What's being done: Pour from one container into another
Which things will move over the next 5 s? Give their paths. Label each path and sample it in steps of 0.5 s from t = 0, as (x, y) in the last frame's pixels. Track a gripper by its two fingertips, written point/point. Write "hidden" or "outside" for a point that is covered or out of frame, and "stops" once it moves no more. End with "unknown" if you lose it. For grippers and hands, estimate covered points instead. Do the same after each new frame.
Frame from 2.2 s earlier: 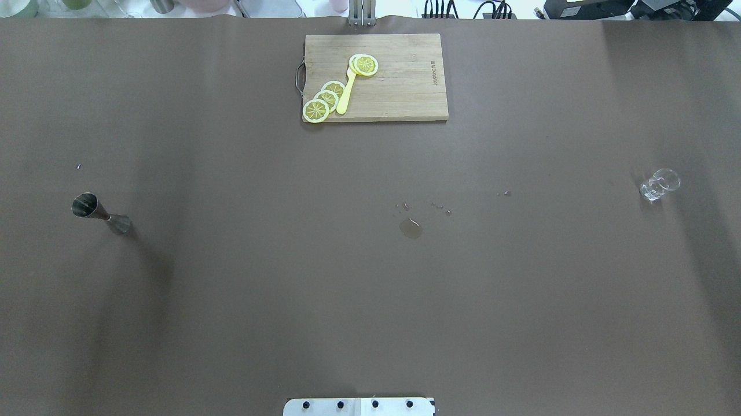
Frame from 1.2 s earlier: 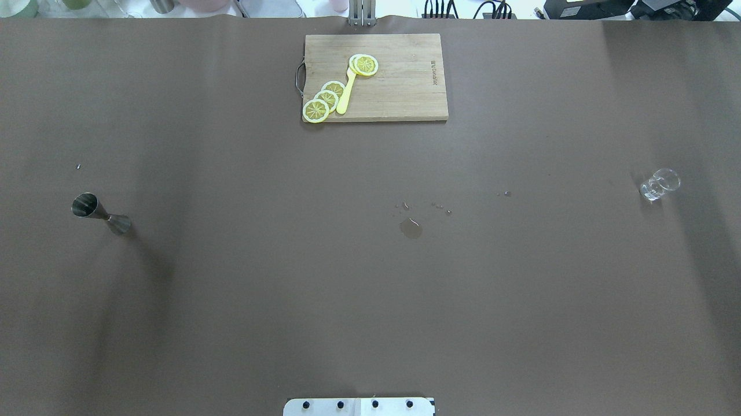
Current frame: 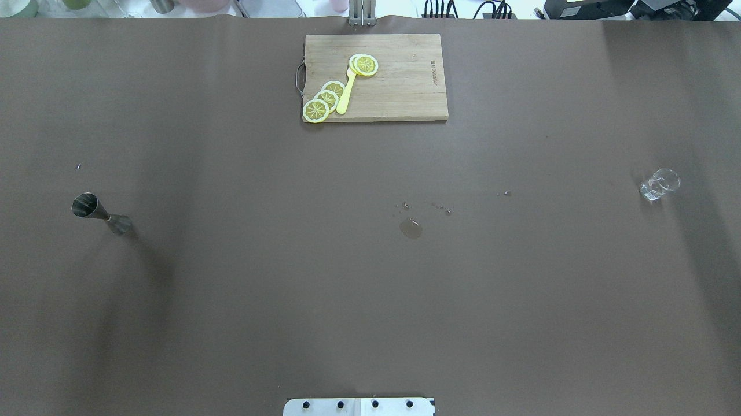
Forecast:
robot's left gripper: outside outside outside outside outside outside outside outside outside/(8, 98) outside/(23, 116) outside/(37, 126)
robot's right gripper: outside outside outside outside outside outside outside outside outside outside (731, 177)/outside

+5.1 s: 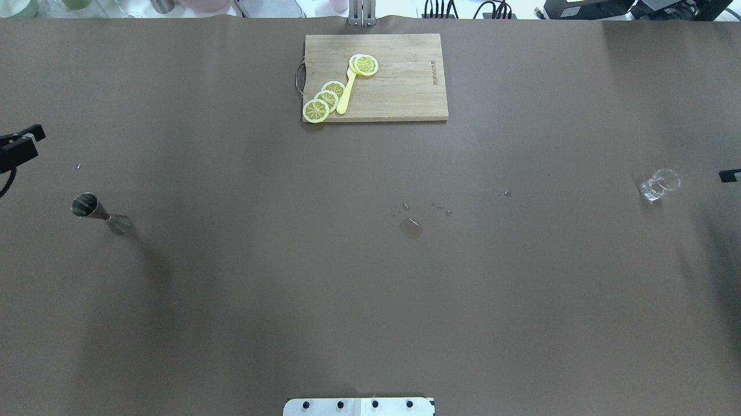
robot's left gripper: outside/(41, 129) (16, 145)/(64, 153) (47, 165)/(92, 173) (64, 180)/(107, 186) (79, 189)/(120, 195) (85, 195)/(126, 201) (91, 201)/(129, 206) (92, 202)/(127, 206) (88, 202)/(122, 207) (87, 207)/(121, 211) (78, 213)/(113, 218)
robot's right gripper: (721, 177)/(740, 154) (693, 186)/(711, 161) (676, 196)/(695, 170) (660, 195)/(679, 168) (655, 195)/(673, 167) (653, 196)/(669, 168) (645, 194)/(660, 166) (643, 195)/(658, 168) (643, 194)/(655, 172) stops

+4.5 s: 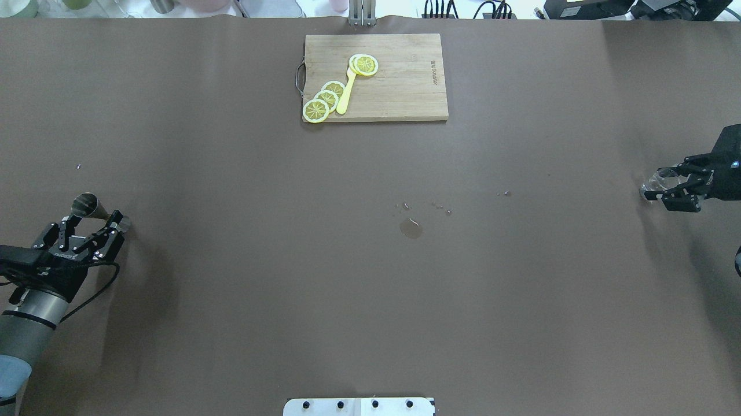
small clear glass cup: (660, 185) (660, 185) (659, 186) (658, 188) (667, 177) (677, 166) (663, 148) (639, 129) (619, 108) (597, 94) (572, 95)
robot's right gripper: (644, 197)/(655, 175) (645, 199)/(657, 177) (646, 198)/(655, 181) (647, 197)/(654, 182) (655, 195)/(661, 179) (672, 177)/(678, 162) (653, 157)/(659, 141) (632, 144)/(637, 127) (606, 116)/(612, 99) (588, 106)/(593, 88) (558, 108)/(563, 90)

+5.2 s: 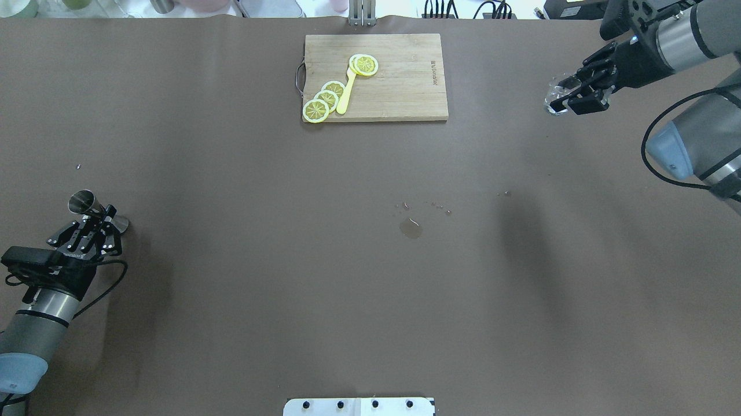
steel jigger: (98, 211) (104, 208) (109, 204) (129, 207) (153, 200) (192, 192) (234, 185) (286, 161) (327, 147) (365, 141) (393, 142)
small clear glass cup: (562, 97) (551, 105) (541, 113) (532, 121) (522, 124) (518, 135) (514, 146) (504, 149) (499, 148) (502, 140) (507, 139)
robot's left gripper: (105, 206)/(114, 207) (105, 204)/(115, 205) (115, 199)/(124, 200) (148, 203)/(156, 205) (166, 196)/(175, 199) (203, 192)/(211, 197) (246, 185)/(253, 192) (289, 167)/(295, 175) (327, 154)/(332, 162) (360, 148)/(364, 157) (387, 148)/(390, 158)
robot's right gripper: (550, 110)/(556, 92) (544, 115)/(551, 96) (532, 124)/(537, 106) (521, 136)/(525, 117) (513, 139)/(517, 118) (510, 159)/(513, 137) (506, 167)/(509, 146) (496, 166)/(498, 143) (489, 167)/(492, 144) (494, 159)/(497, 135) (498, 157)/(502, 133)

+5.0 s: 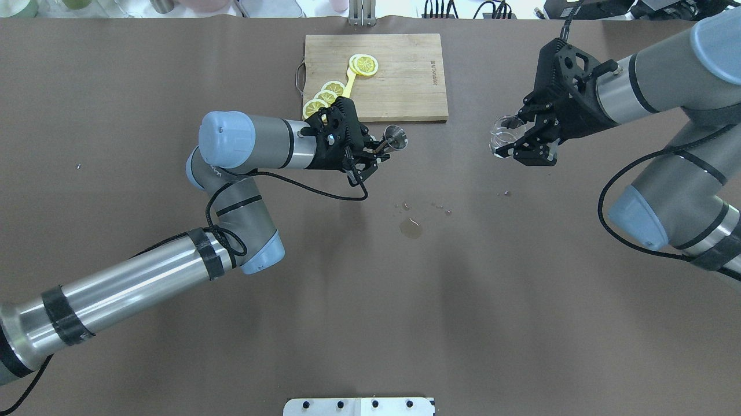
steel jigger: (391, 141) (409, 148) (422, 155) (435, 169) (438, 178) (441, 185) stops
small clear glass cup: (507, 138) (499, 150) (482, 156) (473, 150) (472, 153) (462, 162) (466, 168) (468, 173) (466, 175) (462, 175) (458, 174)
robot's left gripper: (385, 148)/(388, 157) (400, 157)/(401, 167) (415, 162)/(416, 171) (427, 177)/(427, 186) (431, 188)/(431, 198) stops
robot's right gripper: (498, 156)/(501, 132) (490, 171)/(495, 146) (474, 178)/(479, 153) (470, 176)/(474, 152) (470, 179)/(474, 154) (463, 185)/(466, 161) (470, 190)/(471, 165) (472, 196)/(472, 171) (471, 197)/(471, 173) (468, 195)/(468, 171) (463, 192)/(464, 167)

